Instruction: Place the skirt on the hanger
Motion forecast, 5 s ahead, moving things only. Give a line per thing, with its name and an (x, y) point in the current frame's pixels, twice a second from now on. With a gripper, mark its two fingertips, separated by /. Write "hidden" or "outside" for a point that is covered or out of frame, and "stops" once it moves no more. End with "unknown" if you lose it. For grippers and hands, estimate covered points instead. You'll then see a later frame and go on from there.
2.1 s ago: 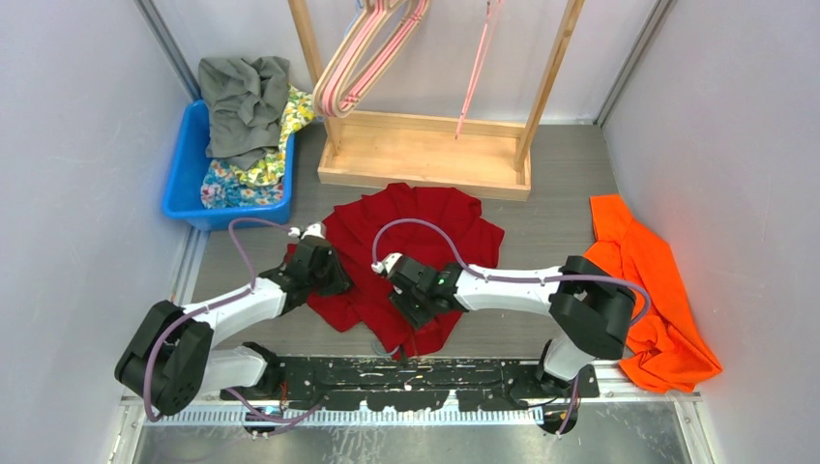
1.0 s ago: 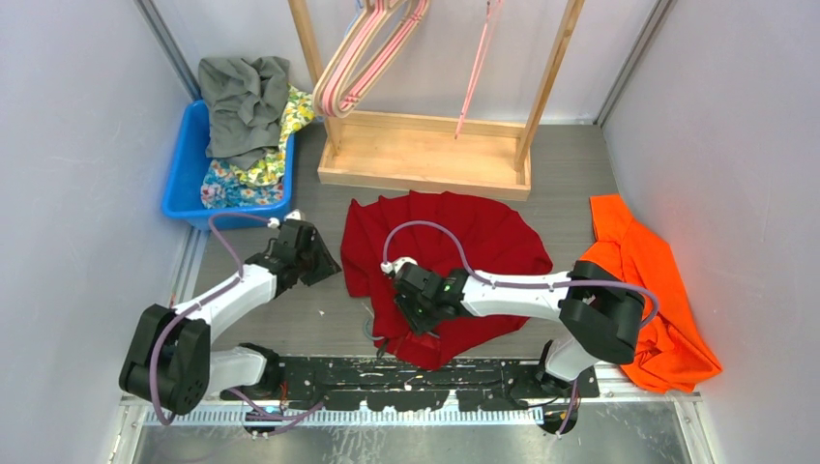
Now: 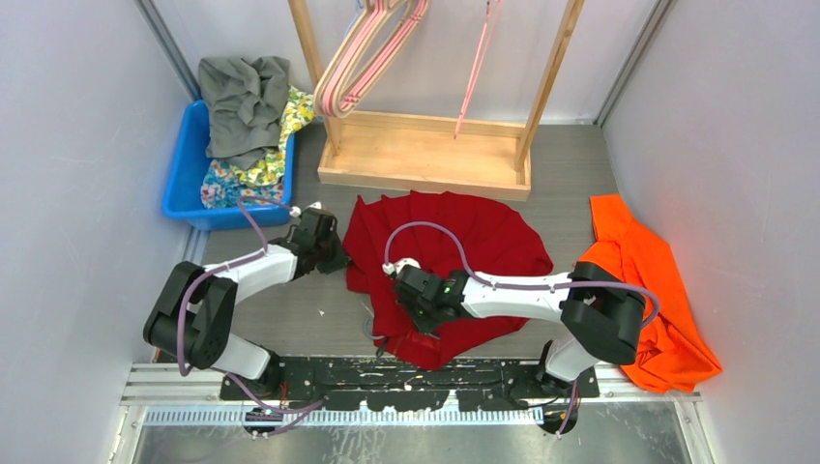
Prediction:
grey-blue hanger: (396, 317) (396, 314) (394, 314) (393, 316) (392, 316) (392, 311) (400, 291) (404, 280) stops
robot's left gripper: (348, 262)/(349, 262) (343, 239)/(344, 239) (338, 230)/(339, 230) (331, 230)/(338, 226) (353, 262)/(360, 260) (335, 262)/(343, 260) (335, 275)/(343, 274) (354, 294)/(362, 294) (410, 308)/(424, 318) (423, 304)/(436, 316) (427, 313)/(439, 326)
robot's right gripper: (419, 327)/(423, 325) (418, 328)/(421, 326) (416, 327)/(418, 325) (415, 330)/(417, 328) (405, 333)/(407, 332) (403, 320)/(405, 319) (412, 300)/(414, 299) (416, 284)/(418, 283) stops

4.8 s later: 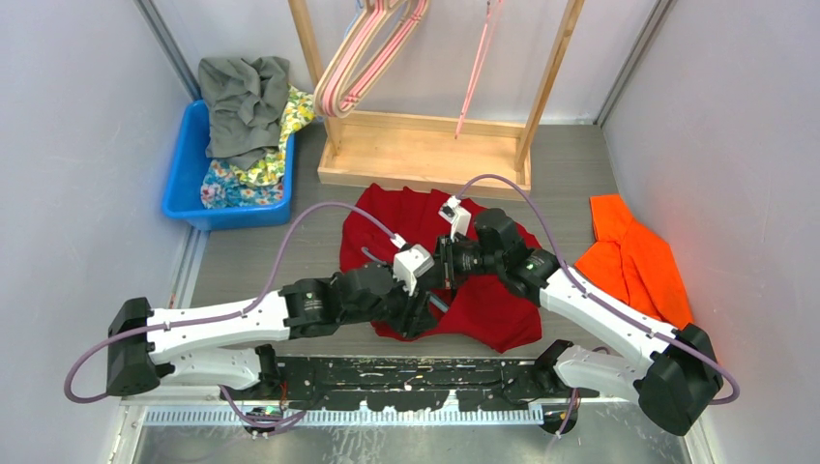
red pleated skirt: (443, 267) (443, 267) (442, 262) (442, 268) (440, 278) (439, 283) (436, 289) (432, 292) stops
grey-blue hanger: (405, 276) (405, 276) (402, 274) hidden hidden hidden hidden hidden hidden hidden (377, 326)
robot's left gripper: (425, 310)/(437, 322) (435, 319)/(448, 334) (440, 311)/(440, 311) (417, 290)/(417, 290) (383, 288)/(383, 289) (368, 311)/(370, 312) (364, 345)/(367, 345) (361, 369)/(364, 370) (363, 366)/(370, 368) (350, 361)/(379, 372) (350, 359)/(384, 372)
robot's right gripper: (415, 283)/(416, 282) (413, 283)/(414, 283) (413, 283)/(414, 283) (413, 282)/(414, 282) (417, 282)/(417, 282) (415, 288)/(417, 288) (389, 298)/(395, 296) (381, 320)/(390, 315) (384, 341)/(393, 334) (380, 343)/(391, 335) (374, 333)/(389, 325)

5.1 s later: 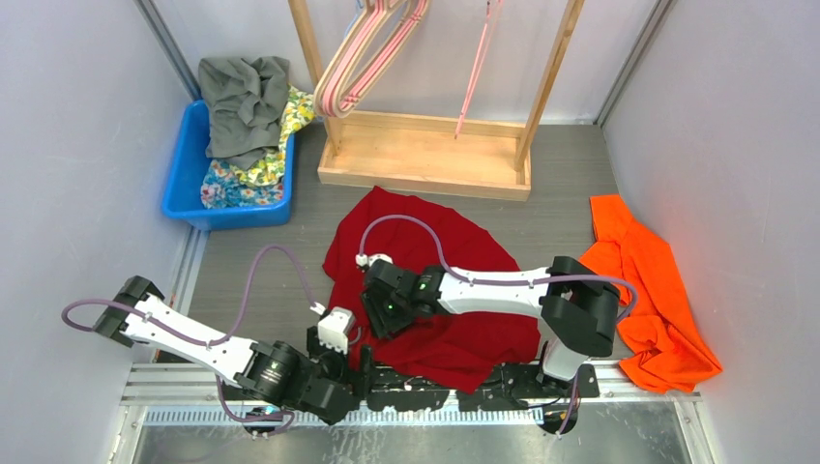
red pleated skirt: (429, 294) (429, 294) (429, 294) (429, 293) (428, 292) (438, 287) (443, 284) (446, 280) (449, 272) (452, 265) (455, 260)
grey-blue hanger: (377, 326) (377, 326) (376, 326) (375, 324) (374, 321) (380, 288) (389, 272) (396, 254) (403, 238) (411, 222) (418, 210)
robot's left gripper: (344, 357)/(379, 370) (334, 354)/(368, 364) (335, 356)/(367, 366) (335, 355)/(366, 364) (335, 355)/(366, 363) (336, 354)/(366, 363) (327, 334)/(358, 343) (324, 307)/(364, 319) (365, 286)/(402, 312) (376, 267)/(376, 267) (382, 247)/(402, 265)
robot's right gripper: (374, 334)/(389, 326) (366, 344)/(383, 333) (364, 336)/(382, 324) (367, 340)/(382, 329) (374, 331)/(377, 329) (385, 303)/(387, 303) (392, 284)/(393, 285) (398, 269)/(399, 270) (401, 267)/(402, 268) (406, 253)/(407, 254) (421, 224)/(421, 225)

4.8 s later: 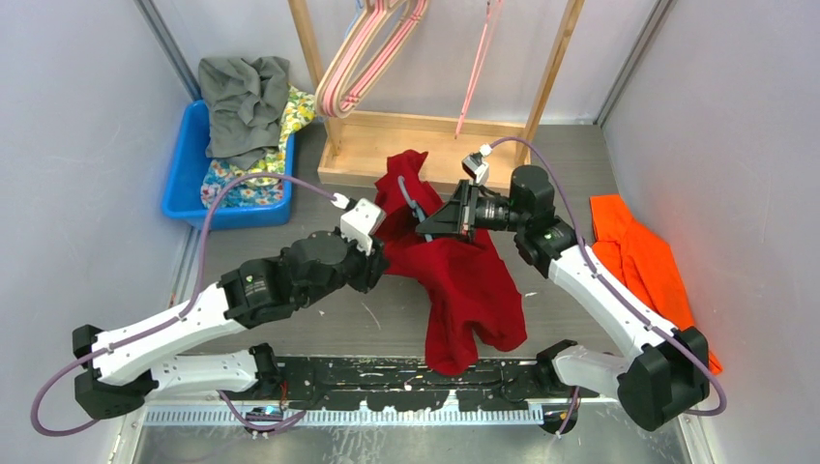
red pleated skirt: (454, 260) (457, 260) (452, 254) (434, 248) (432, 257) (433, 275) (445, 292) (449, 290) (458, 272) (468, 246) (477, 200)
grey-blue hanger: (416, 211) (423, 205) (435, 192) (442, 182) (445, 183) (452, 199) (457, 224) (465, 224) (476, 200) (487, 167) (502, 117)
robot's left gripper: (379, 253)/(389, 260) (399, 241)/(419, 262) (404, 234)/(405, 235) (384, 218)/(385, 218) (370, 225)/(376, 227) (342, 218)/(377, 232) (319, 223)/(358, 236) (317, 224)/(356, 237) (321, 230)/(360, 243) (323, 234)/(361, 247) (324, 242)/(362, 254)
robot's right gripper: (417, 229)/(418, 230) (423, 222)/(423, 224) (432, 216)/(432, 217) (435, 213)/(435, 215) (437, 211)/(437, 213) (447, 231)/(448, 233) (452, 243)/(453, 244) (461, 249)/(461, 250) (472, 225)/(473, 227) (480, 188)/(481, 190) (492, 139)/(492, 142)

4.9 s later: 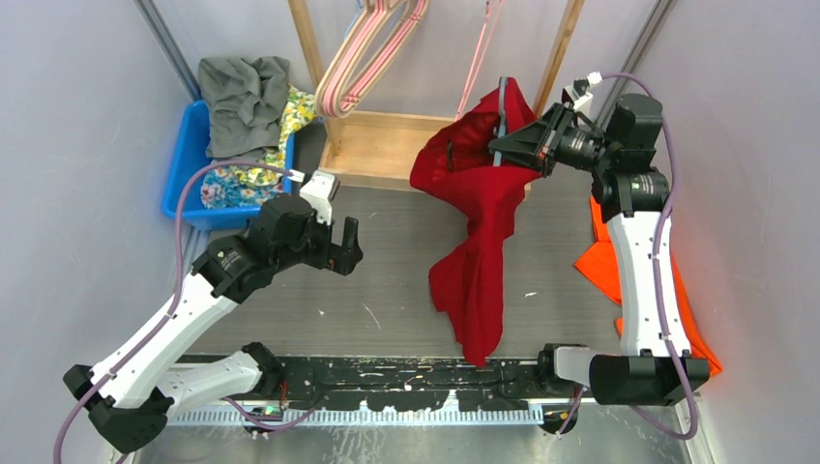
red pleated skirt: (477, 205) (484, 162) (492, 119) (498, 108) (500, 101) (499, 95) (499, 89) (512, 85) stops
grey-blue hanger: (500, 123) (517, 70) (524, 29) (529, 19) (533, 13) (536, 8) (538, 4) (544, 4) stops
pink wire hanger: (477, 63) (484, 44) (457, 46) (458, 49) (457, 50) (455, 49) stops
robot's left gripper: (324, 240)/(361, 253) (326, 243)/(364, 256) (328, 248)/(365, 261) (330, 242)/(368, 255) (327, 239)/(366, 252) (325, 240)/(364, 252) (326, 242)/(365, 253) (330, 242)/(369, 253) (332, 244)/(370, 254) (324, 240)/(364, 250) (290, 225)/(333, 225)
robot's right gripper: (491, 144)/(491, 147) (505, 93)/(505, 96) (516, 40)/(514, 43) (524, 22)/(523, 24) (523, 19)/(522, 22) (529, 3)/(527, 6) outside/(530, 2) outside/(532, 3) outside/(528, 24) (585, 41)/(592, 73) (577, 126)/(596, 155)

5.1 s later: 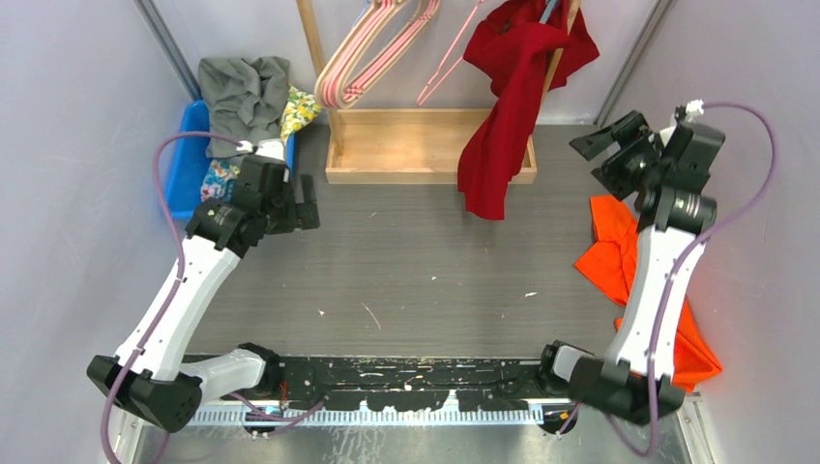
yellow floral garment: (275, 138) (275, 138) (275, 138) (275, 138) (275, 138) (275, 138) (275, 140) (275, 143) (278, 144) (281, 128) (283, 113)
robot's left gripper: (272, 221)/(314, 216) (250, 196)/(288, 181) (280, 151)/(305, 143) (282, 135)/(310, 129) (289, 116)/(306, 112) (285, 119)/(310, 113) (291, 116)/(294, 116) (284, 120)/(285, 120) (284, 144)/(285, 144) (257, 79)/(259, 79) (256, 77)/(257, 76)
robot's right gripper: (573, 143)/(593, 169) (537, 187)/(558, 206) (515, 193)/(536, 209) (506, 197)/(526, 212) (501, 197)/(521, 211) (499, 198)/(518, 212) (497, 199)/(516, 212) (495, 199)/(513, 212) (494, 201)/(512, 213) (493, 202)/(509, 214) (494, 210)/(510, 221)

